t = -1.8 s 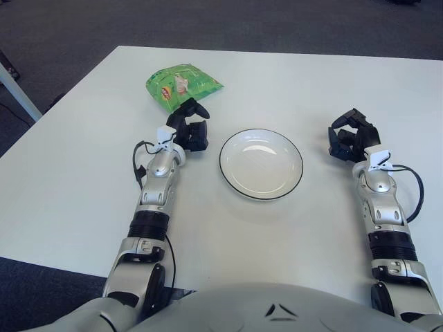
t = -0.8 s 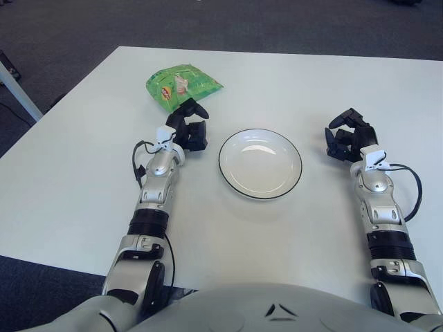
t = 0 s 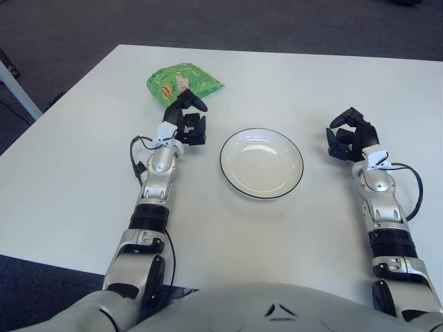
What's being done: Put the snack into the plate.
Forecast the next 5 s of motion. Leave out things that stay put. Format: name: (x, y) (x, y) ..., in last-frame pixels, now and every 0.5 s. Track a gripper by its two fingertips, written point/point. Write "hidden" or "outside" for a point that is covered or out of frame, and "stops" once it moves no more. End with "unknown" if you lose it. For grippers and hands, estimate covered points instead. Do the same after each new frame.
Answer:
left gripper: (204, 116)/(206, 110) (206, 110)/(205, 99) (208, 103)/(204, 88) (206, 93)/(198, 73) (204, 82)/(193, 59) (202, 83)/(191, 51) (198, 88)/(187, 57) (193, 94)/(184, 66) (189, 100)/(181, 74) (190, 104)/(182, 79) (198, 112)/(195, 86)

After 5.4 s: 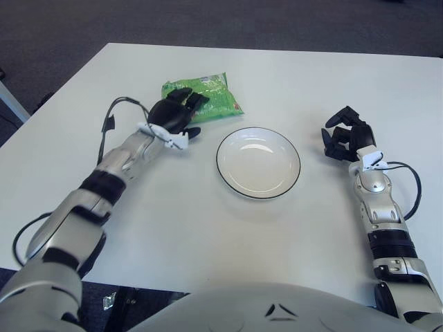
green chip bag: (200, 100) (197, 111) (197, 113) (197, 113) (197, 113) (195, 109) (191, 104) (188, 99) (185, 97) (183, 97) (180, 98)
left gripper: (200, 129)/(209, 99) (191, 144)/(204, 109) (188, 145)/(201, 107) (195, 138)/(199, 90) (208, 128)/(205, 69) (211, 125)/(206, 69) (212, 124)/(206, 74) (212, 122)/(205, 79) (211, 114)/(202, 78) (210, 109)/(199, 79) (206, 109)/(197, 81)

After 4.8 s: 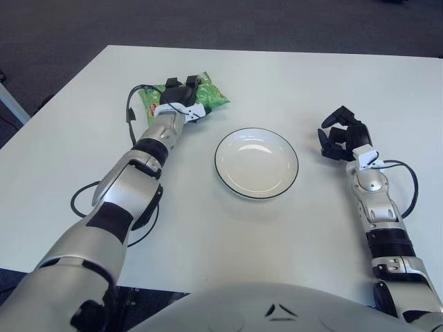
green chip bag: (181, 98) (178, 99) (178, 98) (188, 94) (215, 88) (234, 87) (249, 103) (259, 134) (257, 145) (258, 149) (259, 150)
left gripper: (210, 109)/(199, 80) (200, 109)/(194, 83) (197, 109)/(196, 83) (205, 105)/(209, 81) (225, 99)/(236, 75) (235, 98)/(249, 77) (241, 114)/(261, 98) (249, 149)/(273, 138) (252, 164)/(275, 158) (257, 171)/(279, 164) (259, 174)/(280, 166)

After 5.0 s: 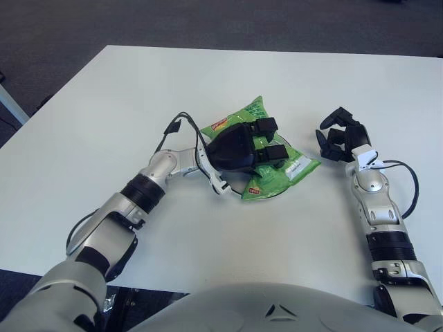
green chip bag: (259, 150) (258, 152) (253, 163) stops
left gripper: (259, 174)/(280, 166) (254, 179)/(278, 166) (233, 194)/(285, 166) (217, 183)/(288, 138) (216, 166)/(285, 104) (216, 139)/(266, 77) (207, 102)/(221, 54) (204, 78)/(199, 50) (207, 94)/(200, 75) (197, 104)/(203, 99) (196, 109)/(204, 106)

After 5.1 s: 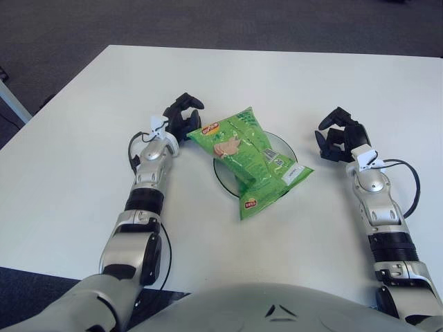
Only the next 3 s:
left gripper: (196, 110)/(204, 107) (200, 114)/(206, 111) (198, 110)/(203, 106) (194, 105)/(198, 102) (195, 102)/(199, 99) stops
right gripper: (316, 131)/(319, 129) (318, 132)/(320, 129) (325, 129)/(328, 127) (343, 123)/(345, 121) (349, 117)/(350, 115) (352, 116)/(353, 114) (355, 116)/(355, 114)

